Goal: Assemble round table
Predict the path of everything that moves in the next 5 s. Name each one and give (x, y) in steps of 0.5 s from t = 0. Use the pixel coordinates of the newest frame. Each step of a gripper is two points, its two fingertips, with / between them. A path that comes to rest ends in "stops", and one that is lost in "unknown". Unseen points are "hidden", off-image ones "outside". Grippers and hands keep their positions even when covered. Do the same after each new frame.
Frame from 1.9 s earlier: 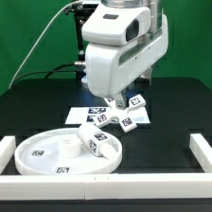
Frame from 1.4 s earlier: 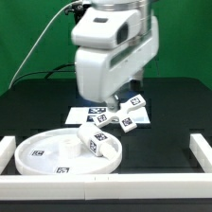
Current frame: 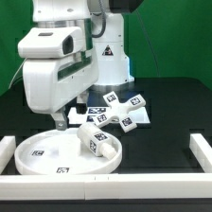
white round tabletop: (69, 152) (69, 152) (69, 152) (69, 152) (72, 152) (87, 153) (108, 155) (115, 155) (129, 155) (144, 154) (144, 154)
white cylindrical table leg: (96, 141) (97, 141) (97, 141) (98, 141) (101, 141) (116, 141) (138, 144) (144, 144) (161, 143) (178, 142) (178, 142)
gripper: (64, 128)/(79, 115) (56, 135)/(69, 123) (57, 148)/(70, 134) (59, 155)/(72, 140) (61, 152)/(69, 143) (79, 154)/(86, 144) (99, 157)/(105, 147) (112, 157)/(117, 147) (134, 157)/(138, 147) (137, 157)/(141, 147) (135, 160)/(142, 145)

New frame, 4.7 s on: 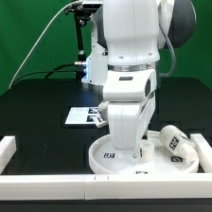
white cylindrical table leg: (178, 142) (178, 142) (178, 142) (178, 142) (178, 142) (178, 142) (176, 143) (172, 142) (165, 126) (153, 119) (122, 123)
gripper: (137, 157)/(141, 147) (134, 157)/(143, 141) (151, 136)/(170, 123) (168, 134)/(189, 122) (168, 142)/(194, 131) (165, 148)/(190, 137) (164, 152)/(189, 141) (170, 149)/(183, 144) (168, 125)/(181, 120) (156, 122)/(167, 117) (114, 127)/(123, 120)

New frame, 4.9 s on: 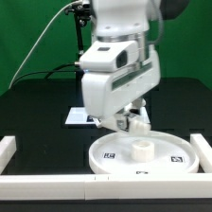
white cylindrical table leg: (124, 123) (113, 124) (93, 127) (72, 129) (54, 130) (51, 132) stops
gripper: (121, 127)/(129, 120) (113, 128)/(119, 120) (86, 130)/(84, 122) (79, 130)/(70, 124) (64, 127)/(51, 124) (59, 129)/(45, 127) (62, 130)/(39, 127) (60, 128)/(33, 123) (56, 120)/(38, 109) (52, 120)/(49, 106) (46, 121)/(56, 106)

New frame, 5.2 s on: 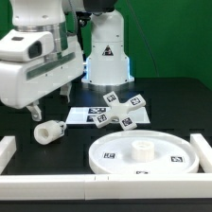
white cylindrical table leg: (49, 132) (49, 132) (49, 132) (49, 132) (49, 132) (49, 132) (45, 132) (37, 131) stops
gripper: (40, 119)/(59, 105) (37, 117)/(67, 106) (32, 120)/(65, 115) (35, 122)/(66, 118) (36, 121)/(67, 117) (46, 122)/(76, 117) (46, 122)/(76, 117) (39, 112)/(68, 107) (17, 112)/(47, 104) (16, 116)/(45, 113) (12, 124)/(40, 120)

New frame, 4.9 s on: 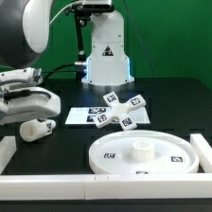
white cylindrical table leg: (36, 130) (36, 130) (37, 130) (38, 130) (46, 114) (60, 100) (91, 94) (100, 98) (126, 103) (141, 107) (151, 112)
gripper: (11, 124)/(40, 120) (15, 128)/(42, 127) (18, 134)/(45, 132) (23, 134)/(40, 133) (39, 110)/(58, 108) (34, 108)/(54, 106) (89, 83)/(113, 81) (80, 87)/(104, 86) (109, 88)/(133, 88) (134, 93)/(158, 93) (140, 97)/(164, 96)

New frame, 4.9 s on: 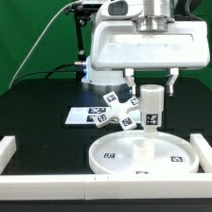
white cylindrical table leg: (152, 110) (147, 118) (150, 119) (149, 120) (147, 122) (145, 123) (145, 127) stops
gripper: (140, 96)/(163, 96) (136, 104)/(159, 104) (139, 105)/(161, 104) (132, 103)/(155, 103) (132, 104)/(155, 104) (134, 110)/(156, 110) (135, 116)/(157, 115) (128, 117)/(161, 116) (130, 117)/(166, 114) (135, 121)/(164, 119) (137, 121)/(159, 120)

